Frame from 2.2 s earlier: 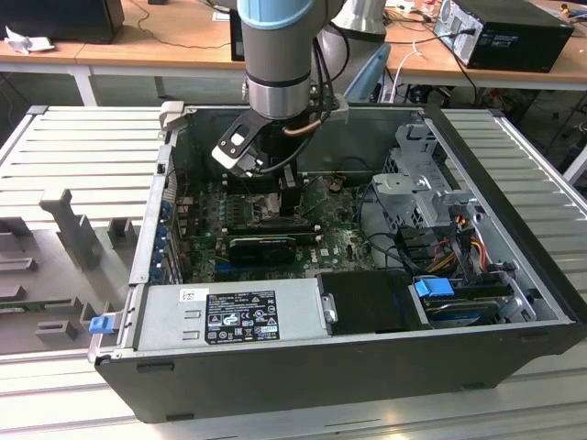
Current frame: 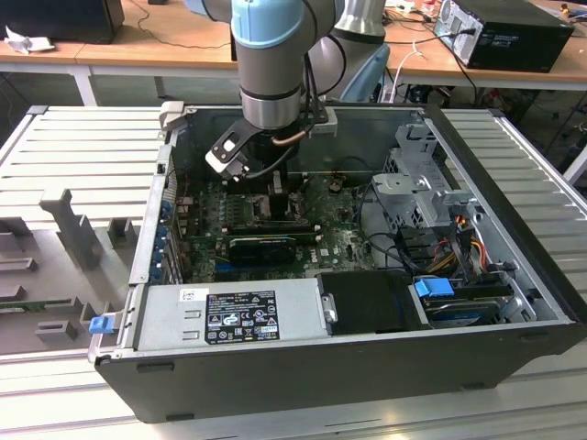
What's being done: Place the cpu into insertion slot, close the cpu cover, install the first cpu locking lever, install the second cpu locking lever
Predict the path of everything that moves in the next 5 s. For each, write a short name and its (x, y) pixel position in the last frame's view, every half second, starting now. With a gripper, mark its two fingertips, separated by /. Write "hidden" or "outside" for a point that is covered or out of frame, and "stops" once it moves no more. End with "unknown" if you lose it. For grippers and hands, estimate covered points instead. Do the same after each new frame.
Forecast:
gripper: (277, 220)/(275, 201) (278, 219)/(276, 201) (278, 220)/(276, 202) (279, 220)/(277, 202) (279, 221)/(277, 200) (279, 215)/(277, 200) (279, 204)/(279, 204) (279, 202)/(279, 202) (279, 198)/(279, 198) (279, 195)/(279, 195) (282, 195)/(282, 194)

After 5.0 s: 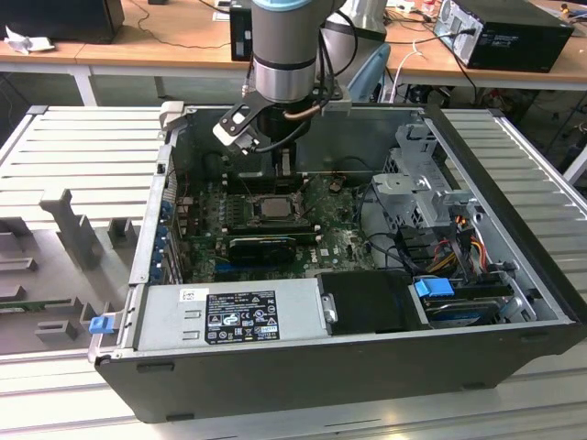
gripper: (282, 195)/(282, 194) (282, 194)/(282, 194) (282, 194)/(282, 193) (282, 192)/(282, 192) (282, 190)/(282, 190) (282, 189)/(282, 189) (282, 189)/(282, 188) (282, 187)/(282, 187) (283, 182)/(283, 182) (284, 180)/(284, 179) (294, 179)/(294, 179)

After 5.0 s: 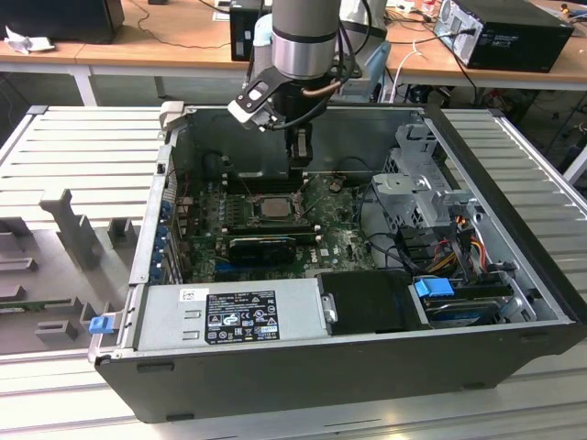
gripper: (294, 179)/(294, 179) (300, 179)/(300, 179) (302, 179)/(302, 179) (305, 179)/(305, 179) (307, 179)/(307, 179) (312, 179)/(312, 179) (315, 179)/(315, 179) (318, 179)/(318, 179) (320, 179)/(320, 179) stops

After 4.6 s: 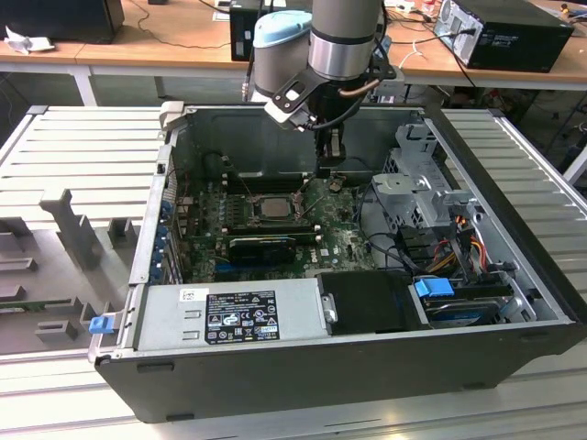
gripper: (322, 179)/(322, 179) (324, 179)/(324, 179) (327, 179)/(327, 179) (333, 179)/(333, 179) (334, 184)/(334, 184) (333, 189)/(333, 189) (330, 192)/(330, 191) (324, 193)/(324, 193) (322, 193)/(322, 193) stops

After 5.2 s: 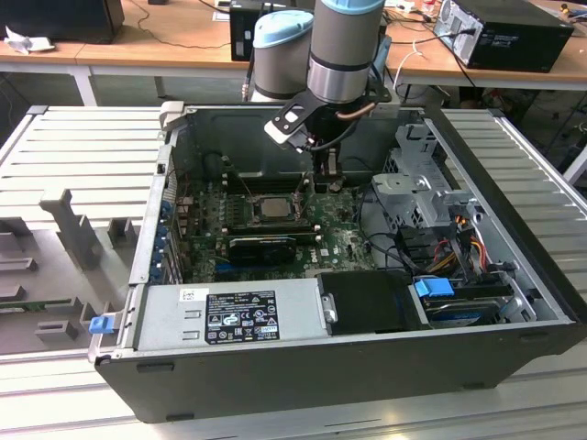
metal CPU socket cover: (303, 192) (303, 192) (302, 192) (301, 192) (300, 192) (300, 192) (299, 192) (299, 192) (298, 192) (297, 192) (284, 201)

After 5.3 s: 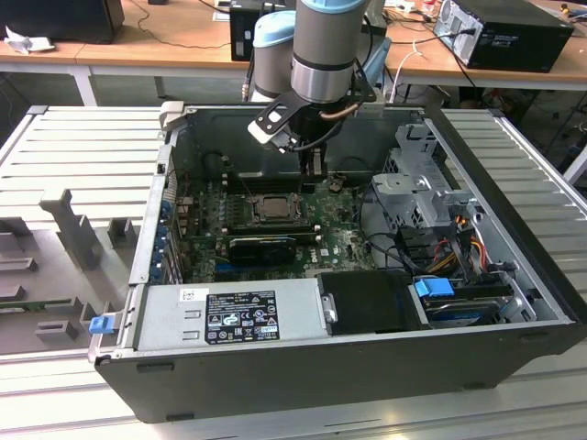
gripper: (306, 194)/(306, 194) (305, 194)/(305, 194) (304, 194)/(304, 194) (303, 194)/(303, 194) (302, 194)/(302, 194) (297, 194)/(297, 194) (294, 196)/(294, 195) (288, 197)/(288, 197) (282, 198)/(282, 197) (277, 199)/(277, 199) (275, 199)/(275, 199)

